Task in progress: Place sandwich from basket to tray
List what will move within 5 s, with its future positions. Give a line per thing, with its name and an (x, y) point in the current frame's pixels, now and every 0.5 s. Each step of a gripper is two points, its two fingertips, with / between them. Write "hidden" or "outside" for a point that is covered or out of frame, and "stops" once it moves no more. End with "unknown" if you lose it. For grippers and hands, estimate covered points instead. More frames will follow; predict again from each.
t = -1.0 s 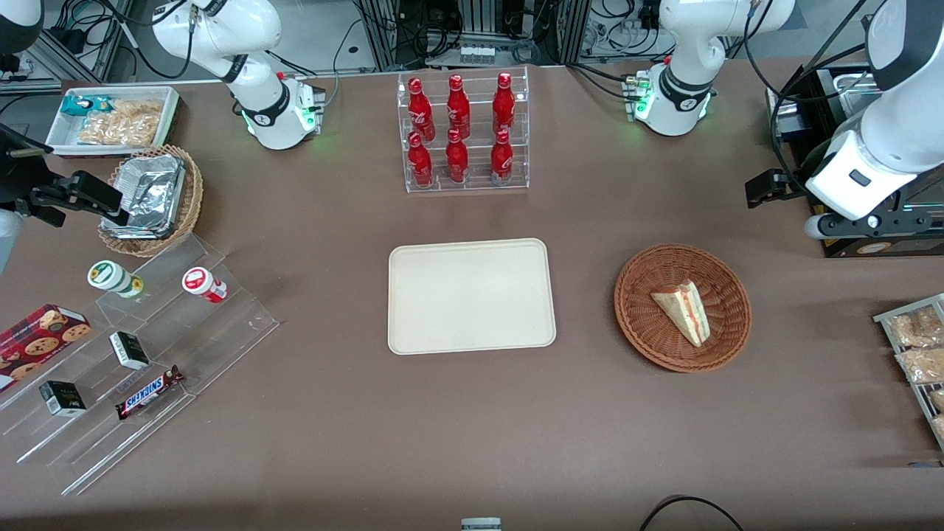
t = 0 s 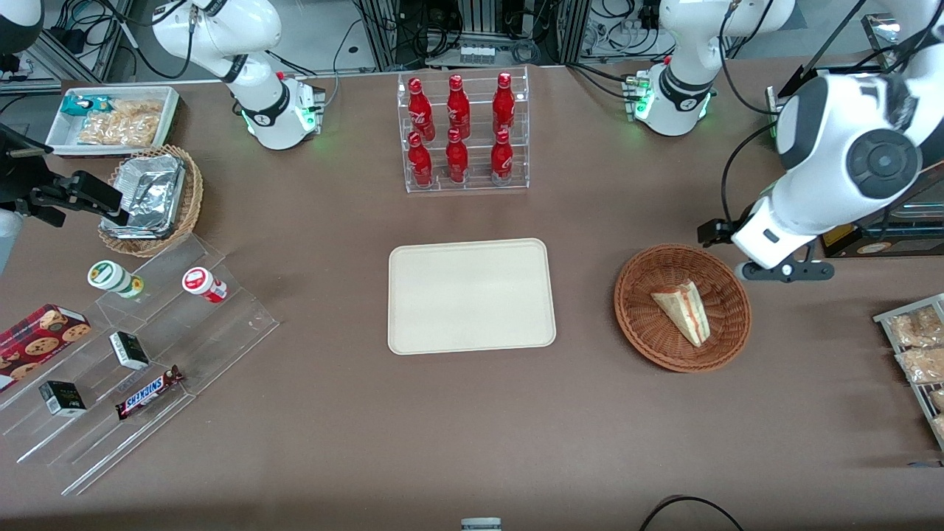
triangular sandwich: (683, 311) (683, 311) (683, 311) (683, 311) (683, 310) (686, 307) (651, 295) (584, 292) (520, 294) (489, 296) (475, 299)
gripper: (707, 243)/(757, 242) (686, 267)/(731, 263) (679, 290)/(714, 271) (674, 306)/(703, 281) (670, 309)/(693, 288) (679, 297)/(688, 291) (652, 276)/(659, 273) (578, 270)/(585, 269) (511, 278)/(518, 277) (475, 281)/(481, 280) (466, 283)/(472, 282)

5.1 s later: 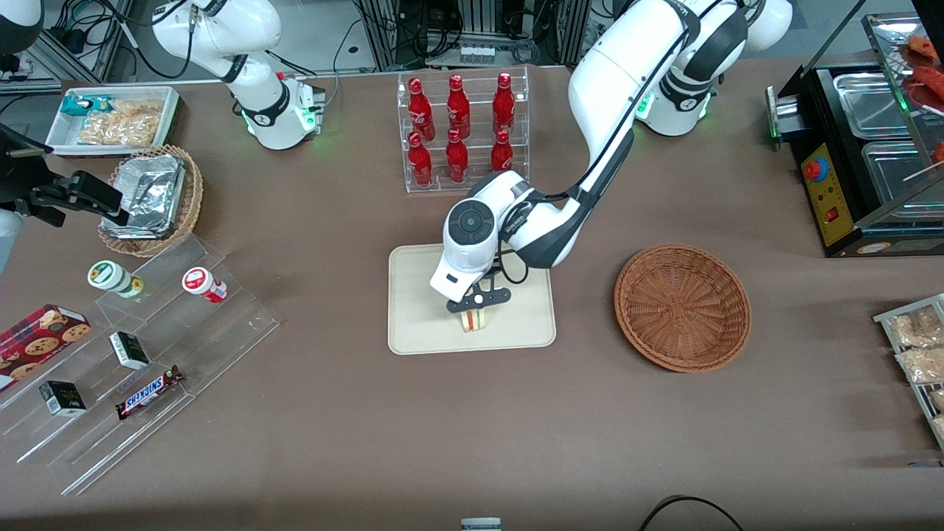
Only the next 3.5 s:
gripper: (463, 284)/(474, 281) (445, 284)/(482, 276) (460, 267)/(504, 257) (532, 271)/(575, 254) (616, 265)/(664, 252) (681, 226)/(732, 220) (740, 197)/(796, 195) (781, 193)/(843, 191)

